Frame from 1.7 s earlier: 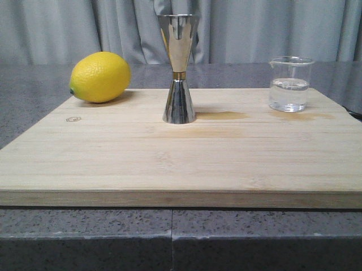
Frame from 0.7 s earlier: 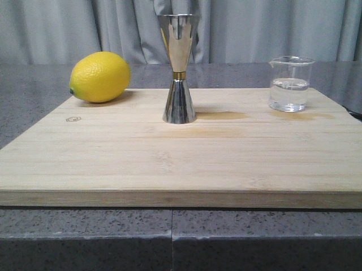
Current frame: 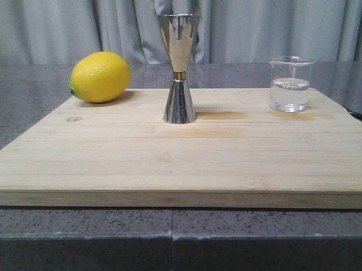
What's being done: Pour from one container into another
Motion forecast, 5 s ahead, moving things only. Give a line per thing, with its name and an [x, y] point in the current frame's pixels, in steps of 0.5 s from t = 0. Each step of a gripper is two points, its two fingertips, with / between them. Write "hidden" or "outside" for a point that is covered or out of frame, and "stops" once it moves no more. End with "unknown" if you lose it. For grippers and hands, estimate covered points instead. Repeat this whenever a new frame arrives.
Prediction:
yellow lemon: [100, 77] [100, 77] [100, 77] [100, 77] [100, 77] [100, 77] [100, 77] [100, 77] [101, 77] [103, 77] [83, 81]
robot's left gripper: outside outside outside outside outside outside outside [114, 44]/[123, 43] [170, 69]/[182, 75] [195, 77]/[208, 84] [194, 77]/[206, 83]

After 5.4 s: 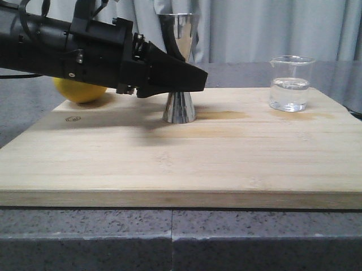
steel double-cone jigger: [179, 69] [178, 67] [179, 65] [178, 64] [177, 61] [176, 58] [175, 55] stops
robot's left gripper: [197, 78]/[203, 81] [198, 78]/[202, 80] [202, 75]/[205, 76] [200, 75]/[204, 78] [194, 74]/[197, 76] [196, 67]/[199, 69] stops
robot's right gripper: outside outside outside outside outside [344, 40]/outside [326, 64]/outside [288, 78]/[338, 75] [275, 83]/[320, 82] [263, 99]/[302, 95] [260, 96]/[293, 93]

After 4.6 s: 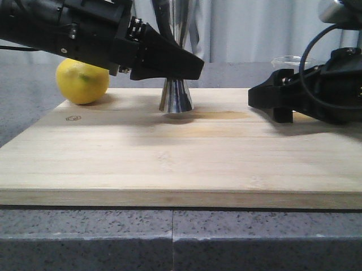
steel double-cone jigger: [175, 54] [175, 54] [175, 54] [175, 54] [175, 54] [175, 54] [175, 54] [175, 54] [176, 53] [177, 48] [177, 47]
small glass beaker: [291, 84] [291, 76] [291, 68] [291, 60] hidden hidden hidden hidden hidden hidden hidden
robot's left gripper: [196, 67]/[199, 69] [196, 67]/[199, 69] [196, 67]/[199, 69] [196, 67]/[199, 69] [196, 67]/[199, 69] [196, 67]/[199, 69] [196, 67]/[199, 69] [196, 67]/[199, 69] [196, 66]/[199, 68] [198, 59]/[201, 61] [198, 60]/[200, 62]
robot's right gripper: [258, 99]/[297, 96] [263, 96]/[293, 93] [263, 96]/[285, 93] [264, 74]/[287, 70] [249, 49]/[271, 43] [231, 6]/outside outside outside [209, 4]/outside [214, 9]/outside [217, 7]/outside

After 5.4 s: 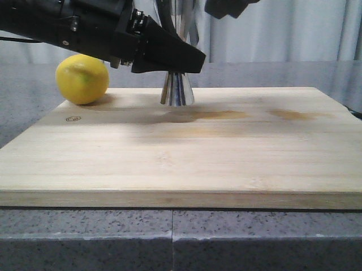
robot's right gripper: [217, 7]/outside [214, 5]/outside [214, 3]/outside outside [213, 5]/outside [213, 0]/outside outside outside outside outside [282, 25]/[307, 21]

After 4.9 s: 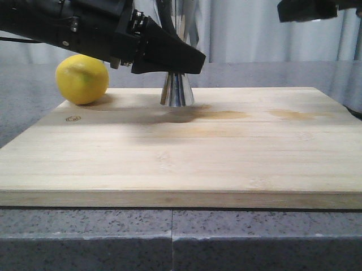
steel double-cone jigger: [177, 47] [176, 48] [176, 48] [177, 48] [177, 48] [178, 41] [180, 46] [181, 61] [181, 63] stops
small glass beaker: hidden [295, 47] [293, 67] [291, 82] stops
robot's left gripper: [198, 60]/[200, 62] [197, 61]/[200, 63] [197, 61]/[200, 63] [197, 61]/[200, 63] [197, 61]/[200, 63] [199, 52]/[202, 55] [199, 47]/[202, 50] [203, 69]/[206, 72] [203, 70]/[206, 73] [201, 74]/[204, 77] [201, 74]/[205, 78]
robot's right gripper: [286, 15]/[311, 10] [266, 63]/[290, 60] [267, 84]/[289, 81] [261, 92]/[289, 89] [270, 41]/[309, 37] outside stops

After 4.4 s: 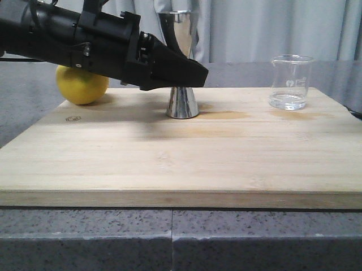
robot's left gripper: [201, 73]/[204, 76] [201, 74]/[204, 78] [199, 70]/[208, 80] [186, 58]/[198, 66] [142, 26]/[153, 32] outside outside outside outside outside outside

